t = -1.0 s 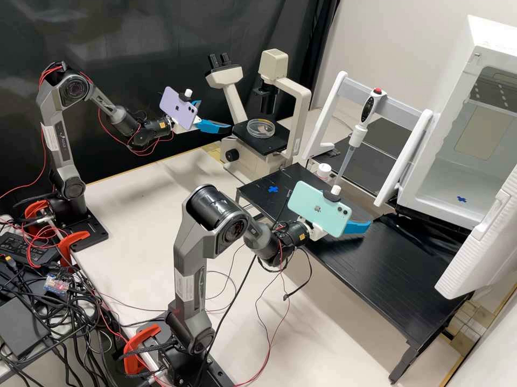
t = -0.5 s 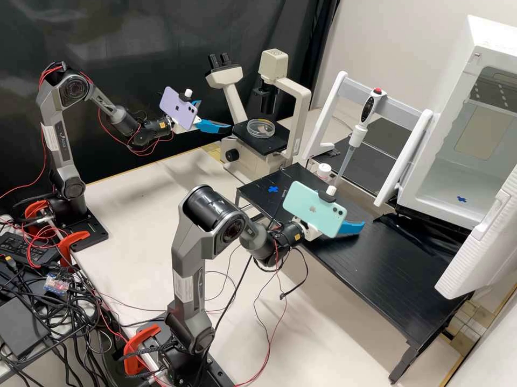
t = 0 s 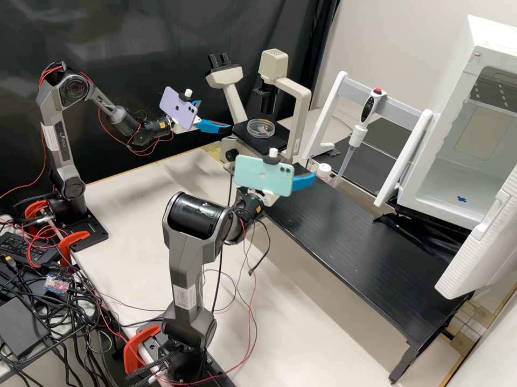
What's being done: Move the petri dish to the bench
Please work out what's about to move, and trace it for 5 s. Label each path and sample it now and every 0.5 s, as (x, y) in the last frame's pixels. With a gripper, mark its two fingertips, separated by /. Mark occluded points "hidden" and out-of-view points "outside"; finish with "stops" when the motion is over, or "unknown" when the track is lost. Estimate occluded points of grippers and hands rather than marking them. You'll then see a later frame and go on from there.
clear petri dish: (261, 127) (261, 127) (261, 127) (261, 127) hidden hidden hidden hidden hidden (270, 152) (274, 174)
robot's right gripper: (315, 175)/(265, 160) (291, 125)/(241, 122) (284, 118)/(236, 117) (285, 119)/(240, 114) (276, 133)/(256, 129) (280, 135)/(260, 131) (284, 137)/(264, 132) (281, 140)/(261, 136) (267, 137)/(244, 134) (280, 146)/(256, 143) (290, 183)/(266, 177)

